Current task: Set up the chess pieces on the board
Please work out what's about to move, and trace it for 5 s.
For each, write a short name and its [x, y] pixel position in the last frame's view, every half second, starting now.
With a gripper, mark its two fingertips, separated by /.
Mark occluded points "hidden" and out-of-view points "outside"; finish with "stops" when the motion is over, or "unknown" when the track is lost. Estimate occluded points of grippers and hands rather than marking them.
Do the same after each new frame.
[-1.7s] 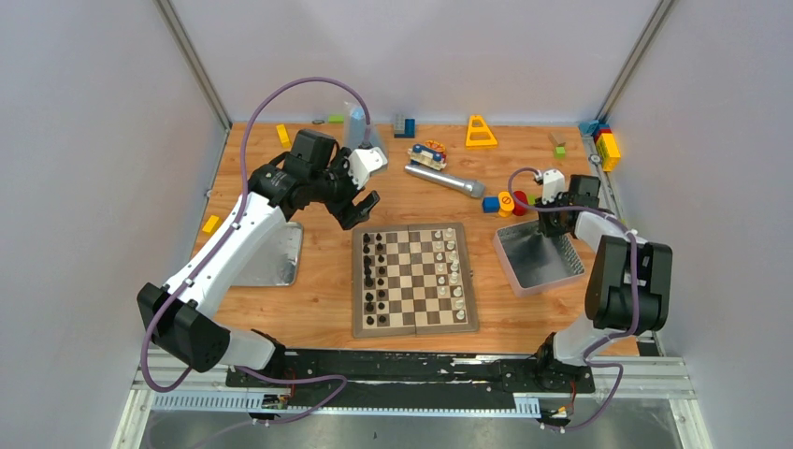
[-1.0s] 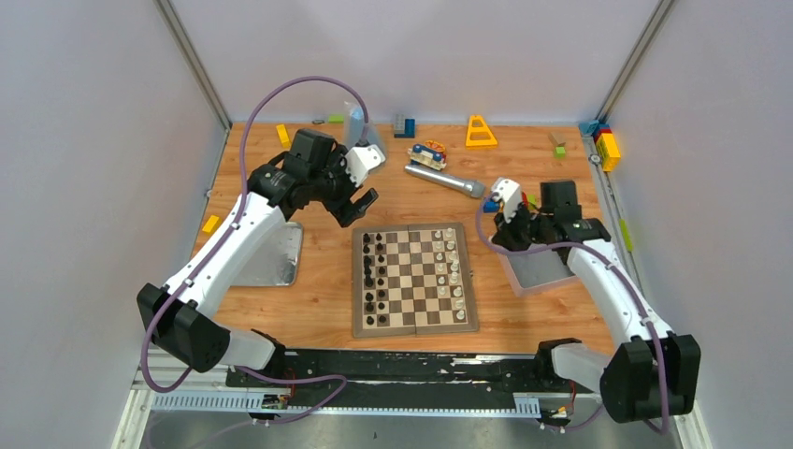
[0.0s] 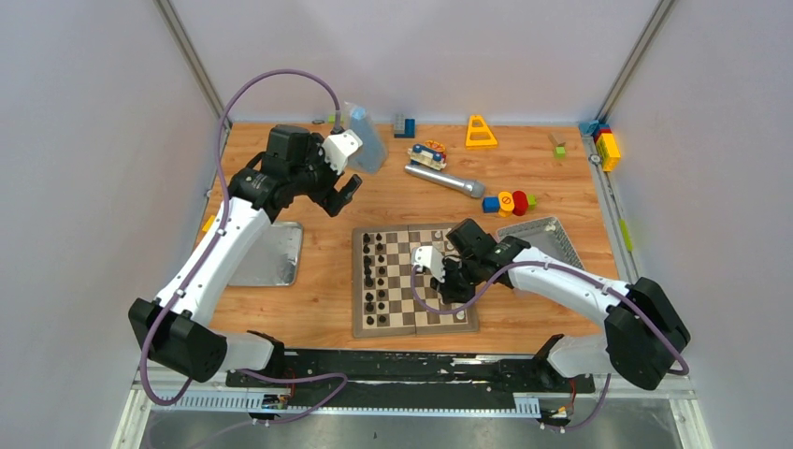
robot's left gripper: [326, 171]/[350, 198] [328, 173]/[352, 200] [329, 174]/[352, 201] [329, 175]/[352, 202] [330, 176]/[353, 202] [338, 181]/[359, 209] [342, 184]/[361, 212] stops
robot's right gripper: [444, 302]/[445, 299] [445, 304]/[446, 301] [445, 306]/[445, 303] [446, 307]/[447, 296] [461, 267]/[468, 252] [531, 244]/[539, 233] [541, 240]/[545, 228] [545, 236]/[546, 224] [549, 230]/[549, 219] [548, 224]/[548, 221] [540, 230]/[541, 227]

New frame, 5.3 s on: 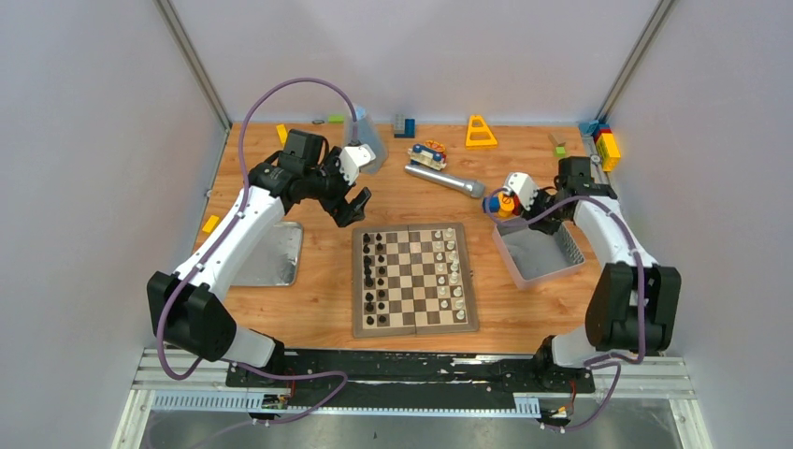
robot's left gripper: [346, 189]/[363, 216] [350, 180]/[366, 210] [352, 191]/[366, 221] [349, 186]/[364, 217] [349, 185]/[364, 217] [349, 187]/[364, 219] [373, 227]/[377, 259] [397, 265]/[394, 292] [405, 272]/[402, 294] [403, 286]/[401, 297] [415, 290]/[415, 291]
robot's right gripper: [530, 227]/[531, 224] [457, 277]/[457, 275] [420, 297]/[419, 295] [402, 289]/[401, 287] [399, 291]/[398, 287] [403, 289]/[401, 275] [435, 245]/[440, 227] [483, 209]/[503, 196] [487, 207]/[514, 195] stops

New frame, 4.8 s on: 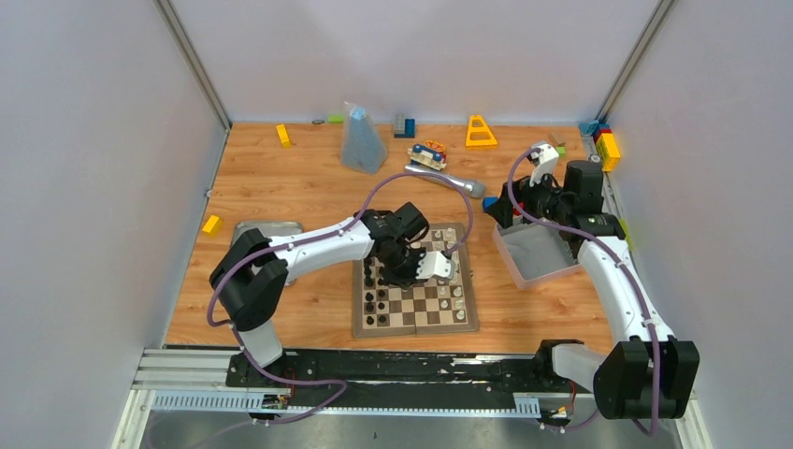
robot's left gripper: [408, 288]/[408, 289] [432, 305]/[432, 306] [445, 317]/[445, 318] [449, 319]/[448, 320] [452, 316]/[450, 321] [451, 315]/[448, 323] [452, 297]/[447, 310] [373, 193]/[388, 229] [267, 183]/[305, 201] [246, 205]/[286, 212] [245, 209]/[285, 214]
robot's right gripper: [488, 208]/[514, 196] [497, 205]/[525, 194] [498, 206]/[526, 195] [497, 207]/[526, 196] [497, 208]/[525, 197] [497, 208]/[525, 197] [497, 209]/[526, 198] [509, 190]/[544, 181] [518, 196]/[554, 191] [520, 207]/[556, 205] [524, 210]/[562, 204]

